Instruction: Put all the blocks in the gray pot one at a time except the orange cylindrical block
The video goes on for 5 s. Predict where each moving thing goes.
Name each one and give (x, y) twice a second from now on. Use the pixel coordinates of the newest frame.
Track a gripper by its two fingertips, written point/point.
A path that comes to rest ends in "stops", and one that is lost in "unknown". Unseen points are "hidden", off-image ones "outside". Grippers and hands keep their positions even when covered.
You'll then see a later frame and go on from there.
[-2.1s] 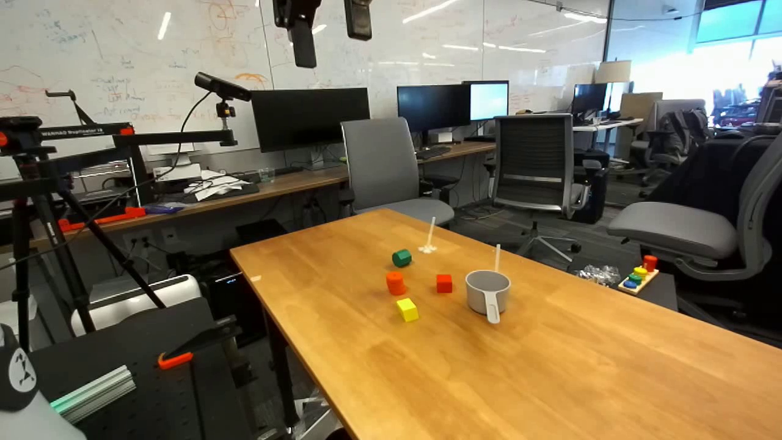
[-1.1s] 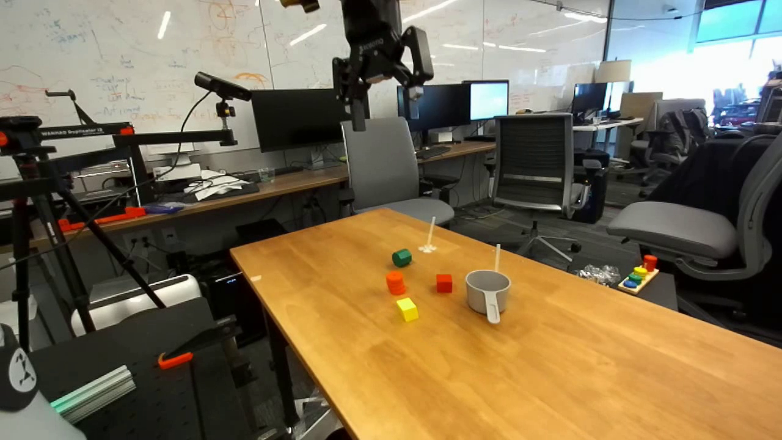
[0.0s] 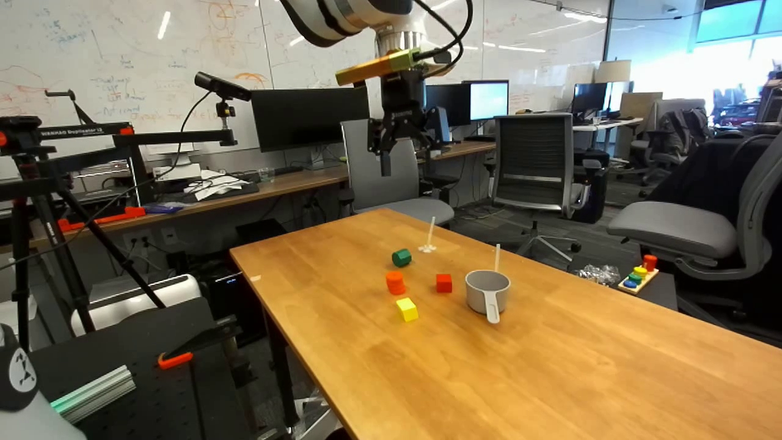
gripper: (431, 174)/(389, 177) (398, 211)/(365, 210) (394, 228)/(359, 225) (421, 207)/(391, 204) (422, 207)/(393, 202) (424, 220)/(403, 212) (406, 238)/(394, 226) (413, 226)/(405, 215) (401, 245)/(398, 233) (389, 254)/(383, 242) (399, 250)/(384, 242)

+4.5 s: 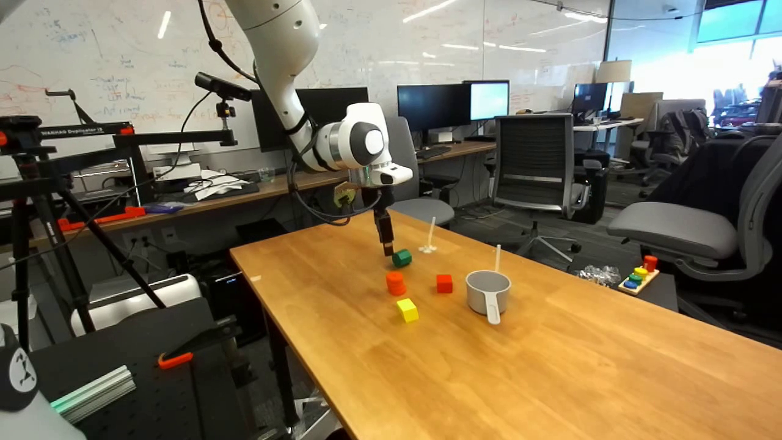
gripper: (390, 255)/(384, 242) (398, 250)/(383, 242) (417, 245)/(400, 238) (415, 254)/(398, 246) (413, 257)/(403, 252) (407, 253)/(407, 253) (413, 247)/(408, 242) (409, 245)/(404, 229) (399, 251)/(403, 235) (390, 239)/(397, 224) (390, 251)/(399, 234)

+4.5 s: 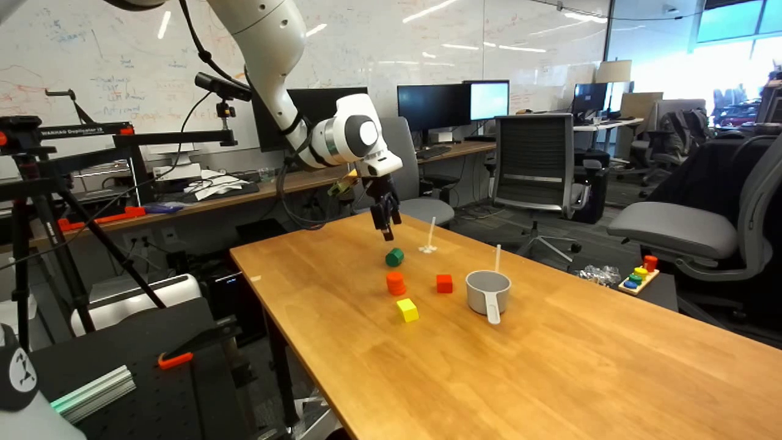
green cylindrical block: (395, 257) (395, 257) (395, 257) (395, 257) (395, 256) (400, 250) (420, 227) (453, 222) (470, 230) (478, 252) (491, 289)
gripper: (390, 239)/(397, 224) (390, 253)/(399, 236) (388, 259)/(396, 242) (388, 262)/(395, 243) (391, 260)/(395, 251) (395, 256)/(397, 246) (419, 233)/(420, 223) (452, 227)/(454, 217) (467, 237)/(470, 226) (473, 256)/(478, 245) (473, 258)/(482, 236)

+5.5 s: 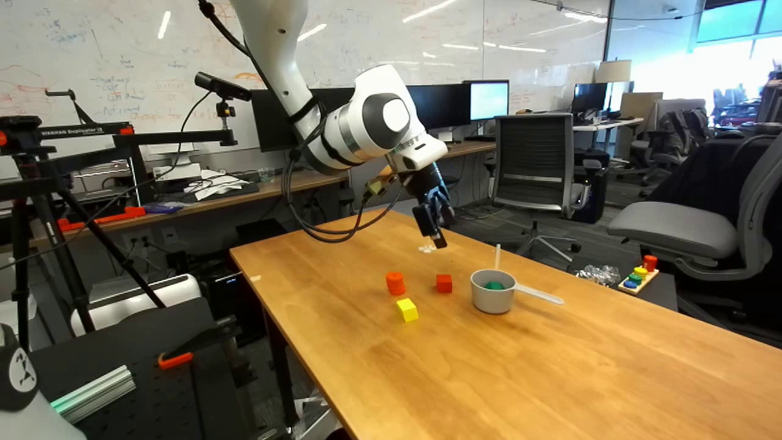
gripper: (444, 246)/(451, 225) (419, 250)/(418, 230) (437, 259)/(435, 238) (444, 273)/(442, 255) (451, 280)/(448, 263) (451, 278)/(446, 262) (450, 284)/(447, 269) (453, 290)/(450, 276) (456, 289)/(455, 282) (458, 289)/(456, 273) (439, 279)/(443, 261)

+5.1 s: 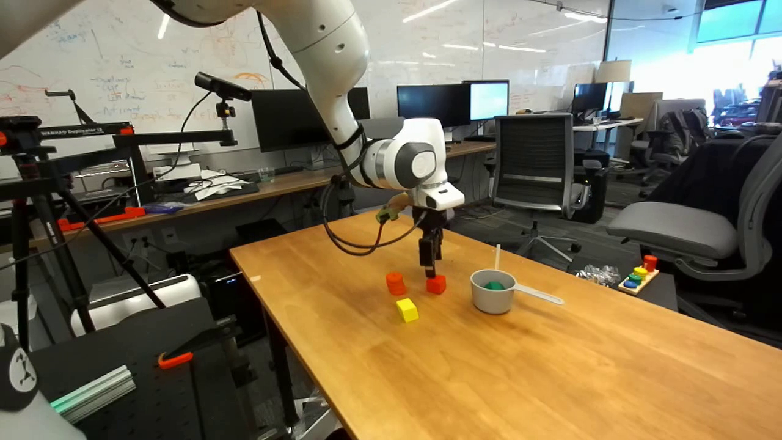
red cube block: (436, 284) (433, 283) (430, 282) (428, 281) (428, 281) (428, 281) (428, 281) (432, 269) (437, 254) (463, 232) (483, 241)
gripper: (431, 278)/(437, 260) (421, 267)/(430, 251) (410, 267)/(422, 251) (414, 271)/(429, 256) (413, 275)/(429, 259) (416, 281)/(431, 265) (420, 286)/(435, 270) (426, 285)/(431, 277) (434, 263)/(438, 256) (459, 241)/(462, 234) (480, 251)/(484, 243)

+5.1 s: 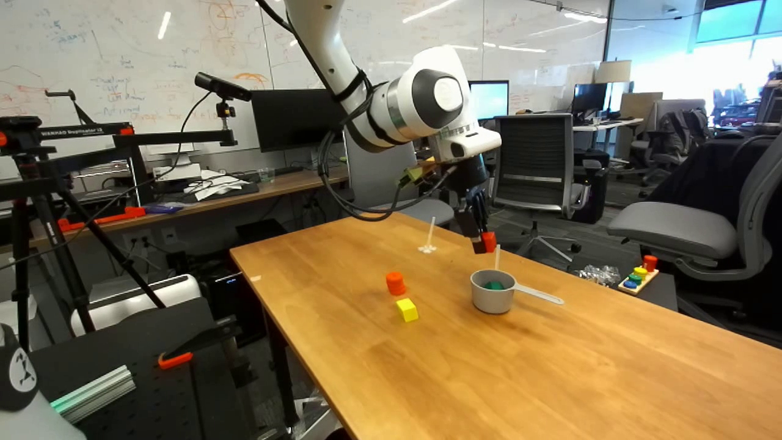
red cube block: (485, 242) (492, 282) stops
gripper: (482, 252)/(485, 245) (487, 254)/(492, 241) (470, 251)/(477, 232) (425, 255)/(436, 236) (407, 261)/(424, 238) (400, 254)/(418, 229) (395, 260)/(414, 234) (398, 265)/(423, 239) (397, 282)/(432, 258) (386, 290)/(426, 273) (380, 297)/(420, 283)

